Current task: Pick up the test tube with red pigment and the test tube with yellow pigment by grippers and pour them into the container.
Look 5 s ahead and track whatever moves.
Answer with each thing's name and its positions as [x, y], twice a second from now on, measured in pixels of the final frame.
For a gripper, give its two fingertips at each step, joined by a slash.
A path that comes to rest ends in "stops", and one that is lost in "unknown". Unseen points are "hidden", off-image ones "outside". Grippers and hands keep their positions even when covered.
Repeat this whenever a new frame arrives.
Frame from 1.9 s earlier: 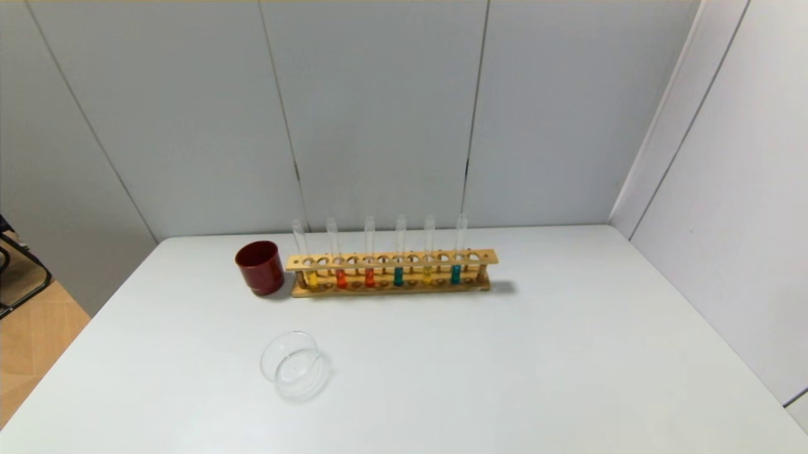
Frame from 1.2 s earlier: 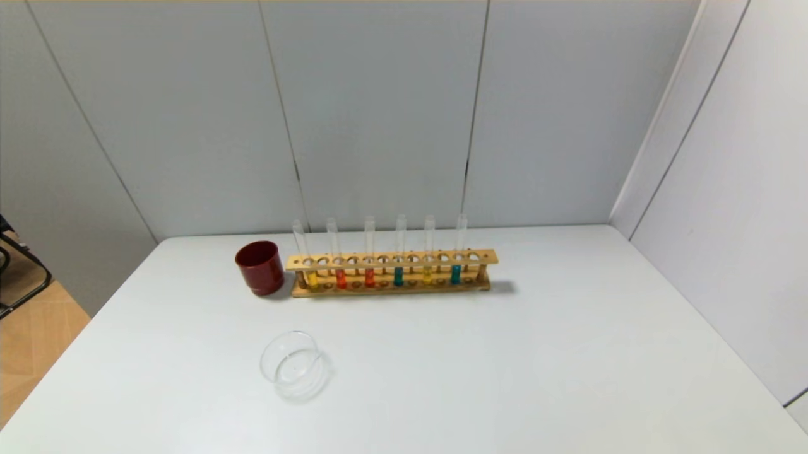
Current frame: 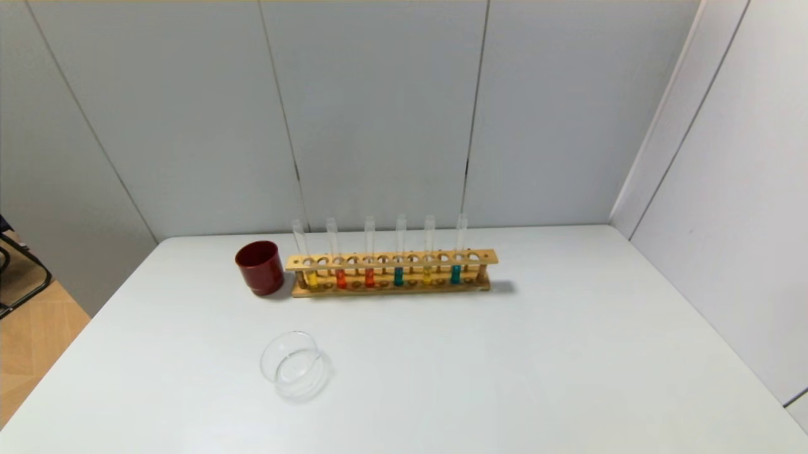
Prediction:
test tube with yellow pigment: [306, 253] [306, 253] [306, 253] [306, 253] [306, 253] [306, 253] [306, 253] [306, 253] [305, 249] [303, 240] [302, 231]
robot's left gripper: outside outside [8, 211]/[100, 227] [170, 209]/[233, 219] [237, 223]/[287, 232] [262, 234]/[308, 240] [277, 239]/[321, 244] [286, 237]/[325, 241] [306, 242]/[315, 243] [308, 239]/[315, 240] [308, 220]/[315, 221]

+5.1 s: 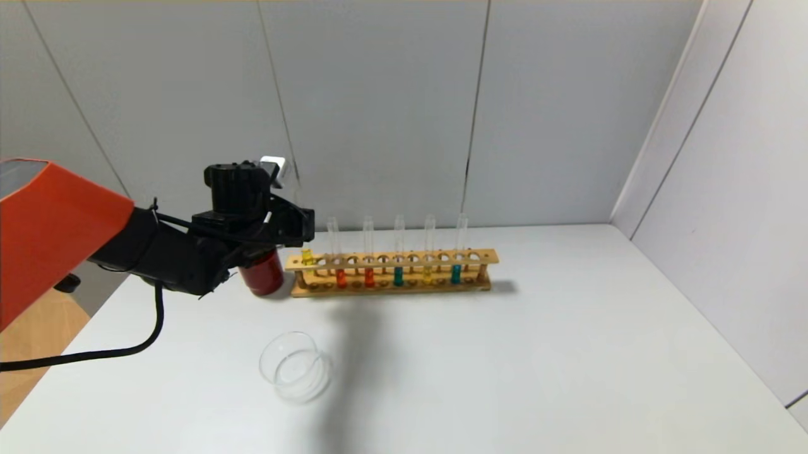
test tube with yellow pigment: [302, 228] [284, 190] [255, 172] [205, 218] [174, 270] [165, 276] [179, 286] [199, 284] [211, 285] [216, 287] [220, 290]
robot's left gripper: [305, 212]/[312, 213] [290, 174]/[298, 175] [257, 153]/[266, 154] [199, 204]/[210, 206] [182, 247]/[194, 249] [183, 251]/[194, 256] [203, 270]/[211, 278] [234, 265]/[240, 274] [243, 269]/[246, 279] [248, 284]/[251, 295] [248, 289]/[249, 300]

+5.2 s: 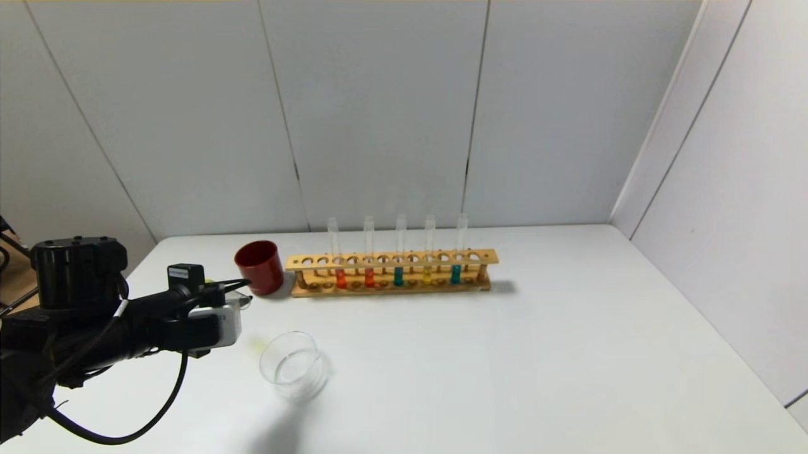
test tube with yellow pigment: [221, 291] [227, 282] [232, 286] [235, 290] [239, 294] [248, 293] [252, 294] stops
robot's left gripper: [247, 289]/[248, 300] [251, 278]/[252, 288] [255, 286]/[256, 296] [258, 290]/[257, 299] [263, 297]/[262, 306] [273, 294]/[272, 303] [275, 300]/[273, 309] stops

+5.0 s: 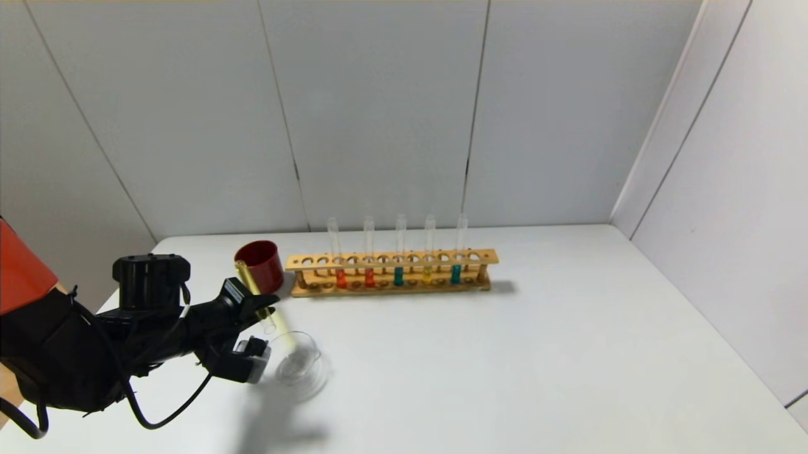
test tube with yellow pigment: [256, 295] [259, 292] [262, 288] [263, 286] [263, 285] [263, 281] [265, 277] [267, 271] [270, 264] [272, 257] [261, 249]
robot's left gripper: [276, 304]/[273, 312] [280, 302]/[277, 310] [284, 298]/[280, 305] [284, 297]/[280, 303] [283, 296]/[279, 303] [283, 294]/[279, 300] [284, 291]/[280, 297] [287, 284]/[283, 289] [289, 277]/[284, 282] [293, 272]/[288, 277] [289, 265]/[285, 270]

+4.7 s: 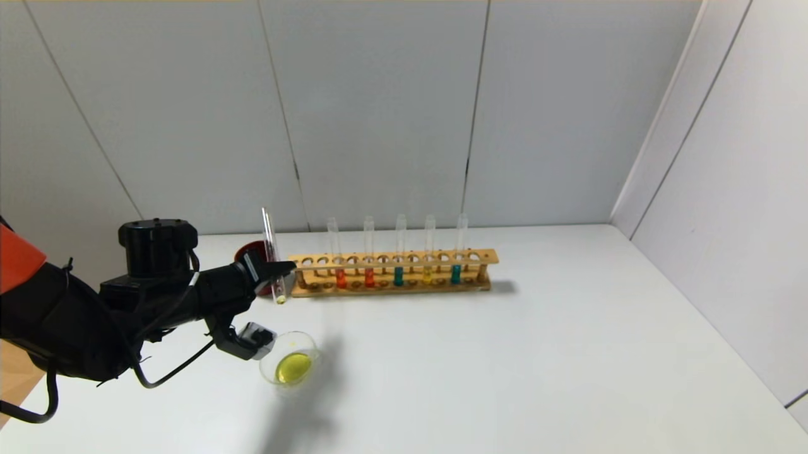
test tube with yellow pigment: [273, 255] [255, 246] [238, 212] [232, 195] [236, 194] [247, 211] [254, 224] [261, 233] [268, 244] [272, 249] [273, 250]
robot's left gripper: [292, 270]/[288, 275] [280, 256]/[277, 263] [238, 207]/[241, 215] [232, 186]/[241, 191] [237, 170]/[246, 172] [253, 195]/[261, 197] [258, 206]/[266, 207] [261, 212]/[269, 213] [254, 215]/[281, 218] [237, 209]/[286, 216] [220, 211]/[275, 214]

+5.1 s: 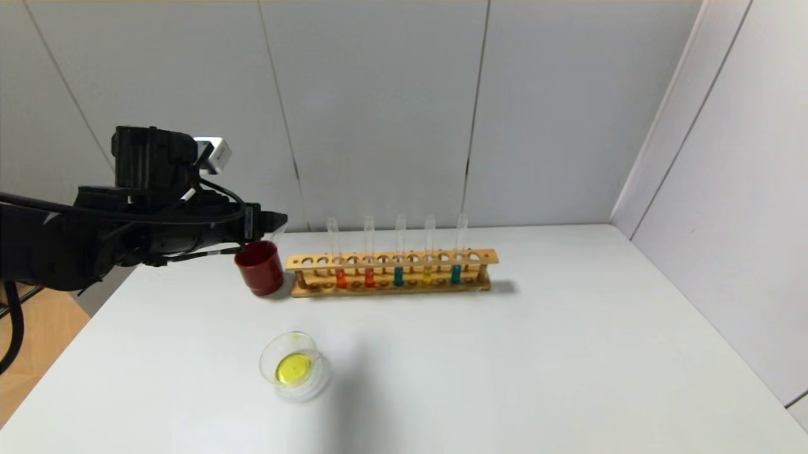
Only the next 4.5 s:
test tube with red pigment: [337, 252] [337, 252] [337, 252] [337, 252] [337, 252] [337, 252] [337, 252] [335, 247] [317, 204] [285, 191]
robot's left gripper: [226, 216]/[282, 218] [257, 246]/[313, 249] [282, 256]/[334, 262] [304, 248]/[352, 253] [312, 246]/[358, 249] [319, 246]/[357, 248] [337, 247]/[345, 247] [337, 242]/[344, 243] [321, 202]/[329, 203] [290, 182]/[299, 184]

